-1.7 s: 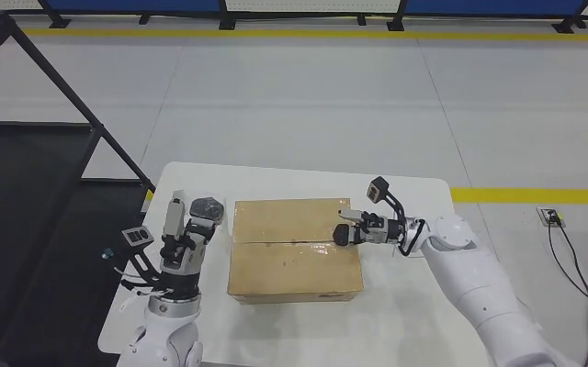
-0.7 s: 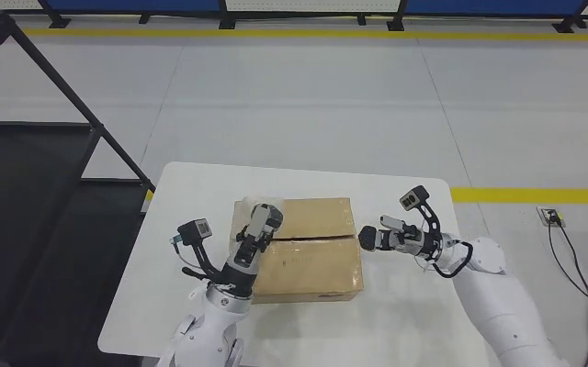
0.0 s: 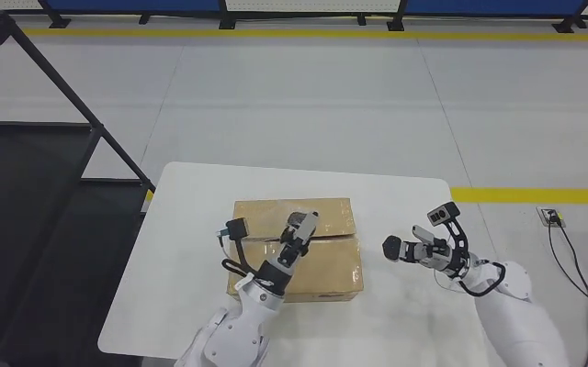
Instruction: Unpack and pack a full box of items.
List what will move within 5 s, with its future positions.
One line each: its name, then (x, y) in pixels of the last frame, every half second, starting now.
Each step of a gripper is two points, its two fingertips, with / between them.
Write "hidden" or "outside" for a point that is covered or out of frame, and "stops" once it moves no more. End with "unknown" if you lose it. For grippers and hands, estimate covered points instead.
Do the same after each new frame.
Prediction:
robot's left gripper: (304, 216)/(315, 214) (320, 220)/(336, 219) (333, 222)/(354, 220) (342, 224)/(365, 220) (351, 231)/(378, 227) (355, 229)/(382, 225) (357, 228)/(384, 223) (366, 225)/(391, 223) (211, 192)/(183, 203) (125, 230)/(76, 237) (121, 230)/(68, 237)
robot's right gripper: (417, 228)/(383, 246) (424, 226)/(389, 246) (431, 225)/(395, 245) (440, 227)/(401, 247) (445, 228)/(405, 248) (446, 230)/(406, 249) (446, 231)/(406, 250) (448, 234)/(407, 252) (432, 229)/(395, 240) (357, 223)/(348, 240) (325, 217)/(327, 237)

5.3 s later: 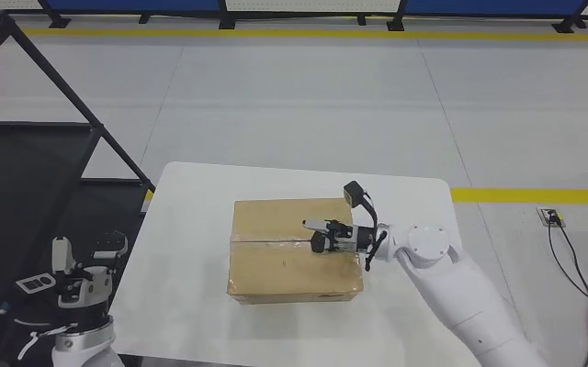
robot's left gripper: (114, 233)/(58, 240) (109, 237)/(49, 245) (111, 241)/(50, 249) (111, 242)/(48, 249) (109, 244)/(46, 250) (117, 240)/(56, 245) (133, 233)/(78, 235) (148, 228)/(100, 227) (155, 226)/(110, 223) (161, 225)/(118, 221) (167, 222)/(127, 217)
robot's right gripper: (305, 221)/(314, 241) (277, 222)/(295, 241) (251, 223)/(271, 243) (228, 226)/(253, 243) (212, 228)/(240, 243) (213, 224)/(241, 240) (252, 225)/(271, 240) (324, 215)/(324, 218) (336, 235)/(343, 235) (334, 228)/(335, 228) (348, 236)/(348, 236)

